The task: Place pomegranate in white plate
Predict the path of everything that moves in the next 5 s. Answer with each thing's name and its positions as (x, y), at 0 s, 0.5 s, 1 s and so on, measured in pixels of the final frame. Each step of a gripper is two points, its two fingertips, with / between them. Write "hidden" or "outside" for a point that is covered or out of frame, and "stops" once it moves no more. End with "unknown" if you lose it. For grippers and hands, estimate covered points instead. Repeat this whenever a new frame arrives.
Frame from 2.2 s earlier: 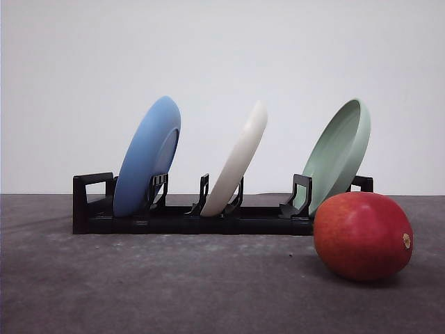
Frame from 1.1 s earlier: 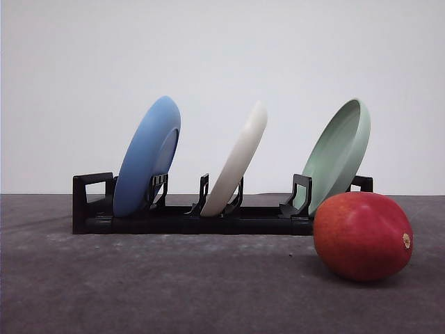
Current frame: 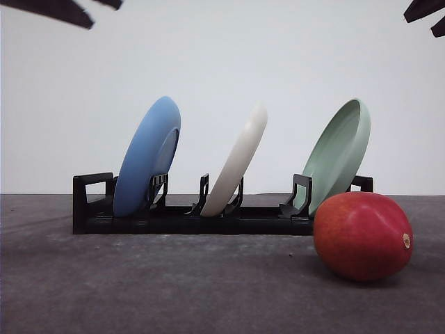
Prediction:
white plate: (235, 159) (235, 159) (235, 159) (235, 159) (232, 157) (212, 109) (207, 66) (185, 62) (159, 137) (172, 229) (168, 264)
left gripper: (91, 26)/(119, 8) (195, 54)/(230, 43) (238, 106)/(277, 109) (249, 122)/(267, 125) (250, 123)/(260, 126) (237, 65)/(247, 68) outside outside outside (220, 234)/(226, 244) (182, 266)/(196, 273)
right gripper: (406, 19)/(434, 34) (406, 19)/(434, 34) (406, 19)/(434, 34) (406, 19)/(434, 34) (406, 19)/(434, 34) (406, 19)/(434, 34) (406, 19)/(434, 34) (406, 19)/(434, 34) (405, 17)/(433, 32) (403, 12)/(431, 27) (402, 10)/(430, 26)

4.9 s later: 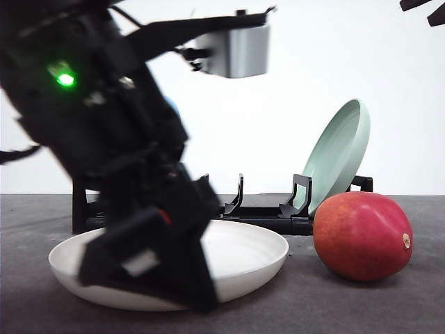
red pomegranate: (362, 236) (362, 236) (362, 236) (362, 236) (307, 225) (252, 214) (203, 209) (185, 226) stops
left gripper: (203, 294)/(209, 308) (98, 153)/(144, 130) (0, 120)/(22, 101) (0, 122)/(16, 103) (0, 122)/(16, 103) (0, 122)/(16, 103) (0, 122)/(16, 103) (0, 122)/(16, 103) (0, 122)/(16, 103) (0, 123)/(14, 104) (0, 129)/(3, 110)
right gripper: (402, 8)/(430, 23) (403, 15)/(431, 36) (392, 69)/(426, 98) (311, 152)/(382, 172) (263, 171)/(334, 182) (215, 189)/(286, 191) (173, 208)/(243, 203) (153, 215)/(223, 211) (170, 162)/(232, 173) (276, 127)/(325, 149) (375, 156)/(413, 173)

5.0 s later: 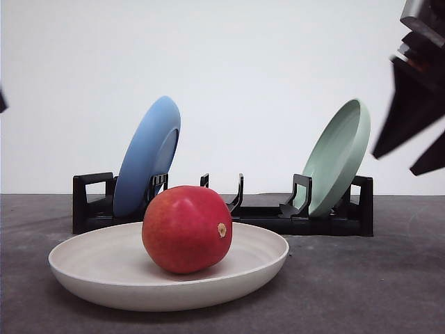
right gripper: (375, 156)/(413, 173) (396, 163)/(403, 168) (389, 154)/(396, 159) (382, 144)/(389, 149) outside outside outside outside outside outside outside

